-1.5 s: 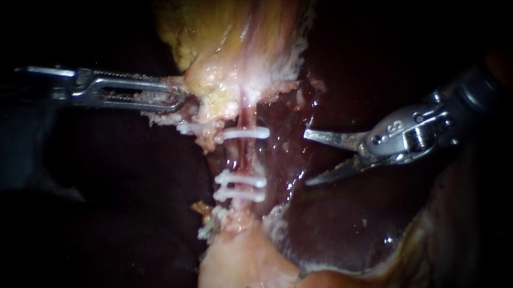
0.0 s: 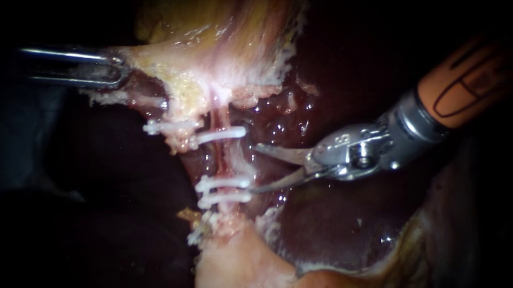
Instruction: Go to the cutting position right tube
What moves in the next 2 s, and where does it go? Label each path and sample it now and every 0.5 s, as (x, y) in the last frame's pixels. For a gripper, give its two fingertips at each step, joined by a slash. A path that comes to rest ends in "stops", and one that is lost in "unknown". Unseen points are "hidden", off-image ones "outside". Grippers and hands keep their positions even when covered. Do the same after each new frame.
reddish tube with white clips: (223, 155) (222, 156) (220, 157) (218, 158) (212, 164)
right gripper: (255, 147)/(248, 190) (228, 149)/(211, 189) (203, 151)/(190, 183) (187, 154)/(181, 190) (168, 164)/(171, 205)

